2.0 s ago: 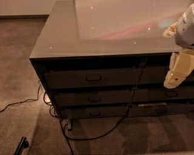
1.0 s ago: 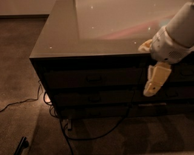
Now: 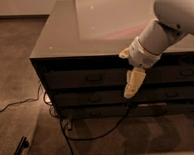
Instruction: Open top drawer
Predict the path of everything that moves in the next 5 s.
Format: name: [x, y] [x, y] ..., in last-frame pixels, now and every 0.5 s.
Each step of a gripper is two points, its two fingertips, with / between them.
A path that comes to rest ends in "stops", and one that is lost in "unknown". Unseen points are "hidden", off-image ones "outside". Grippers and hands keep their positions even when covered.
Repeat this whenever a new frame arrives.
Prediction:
robot gripper: [120, 56]/[127, 97] [120, 61]/[124, 96] [119, 63]/[123, 96] [111, 62]/[116, 94] [105, 61]/[110, 90] [107, 62]/[110, 91] [107, 63]/[110, 91] [106, 64]/[109, 92] [106, 68]/[108, 94] [107, 69]/[108, 94] [107, 71]/[107, 93]

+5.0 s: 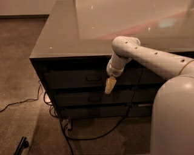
dark gray drawer: [93, 78] [93, 79] [93, 80] [93, 83] stops
robot gripper: [107, 71]/[107, 93] [106, 72]/[107, 87] [105, 73]/[107, 81] [105, 76]/[107, 81] [106, 79]/[108, 85] [105, 74]/[107, 87] [107, 67]/[109, 92] [109, 72]/[112, 99] [113, 83]/[116, 105] [116, 94]/[119, 109] [118, 98]/[121, 113]

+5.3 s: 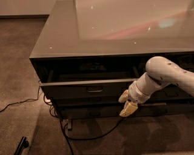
dark gray drawer: [93, 84] [93, 84] [93, 84] [93, 84] [93, 84] [93, 84] [93, 84] [93, 85] [94, 87] [94, 90] [94, 91]
green snack bag: [92, 64] [92, 64] [92, 64] [92, 64] [92, 64] [92, 64] [92, 64] [93, 65] [93, 67] [93, 70] [93, 71]
robot gripper: [120, 101]/[122, 115] [117, 87]/[122, 116] [114, 79]/[119, 113] [111, 77]/[117, 110] [110, 77]/[116, 108] [112, 76]/[117, 105] [113, 76]/[116, 102] [113, 78]/[114, 97] [113, 81]/[115, 90] [113, 85]/[116, 93] [113, 86]/[116, 94]

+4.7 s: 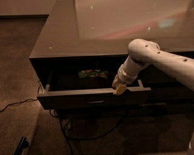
dark gray drawer: [94, 91] [94, 91] [94, 91] [94, 91] [94, 91] [95, 96] [95, 101] [95, 102] [95, 102] [95, 104] [95, 104]
green snack bag: [93, 71] [93, 71] [94, 71] [94, 71] [94, 72] [94, 77] [95, 83] [95, 83] [95, 84] [95, 86] [95, 86]
robot gripper: [113, 86]/[116, 94] [113, 86]/[116, 94] [112, 86]/[115, 97] [114, 84]/[119, 110] [115, 88]/[120, 118] [116, 97]/[120, 118] [118, 106]/[121, 118] [118, 107]/[121, 119] [119, 107]/[121, 119] [119, 106]/[123, 125] [120, 95]/[128, 133]

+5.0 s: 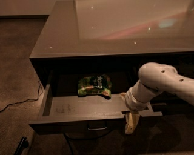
robot gripper: [120, 95]/[128, 133] [118, 88]/[127, 126] [117, 81]/[126, 117] [118, 85]/[124, 109] [119, 89]/[123, 100] [120, 93]/[121, 95] [119, 95]/[121, 98] [120, 99]/[122, 101] [121, 103]/[122, 105] [120, 108]/[122, 111] [120, 113]/[123, 115]

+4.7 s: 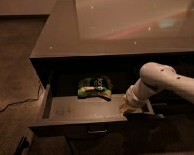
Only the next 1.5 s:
dark gray drawer: [96, 106] [96, 108] [96, 110] [96, 110]
green snack bag: [95, 87] [95, 90] [95, 92] [95, 92]
robot gripper: [120, 110]/[122, 112] [120, 114]/[123, 117] [121, 117]/[123, 120] [121, 117]/[123, 120]

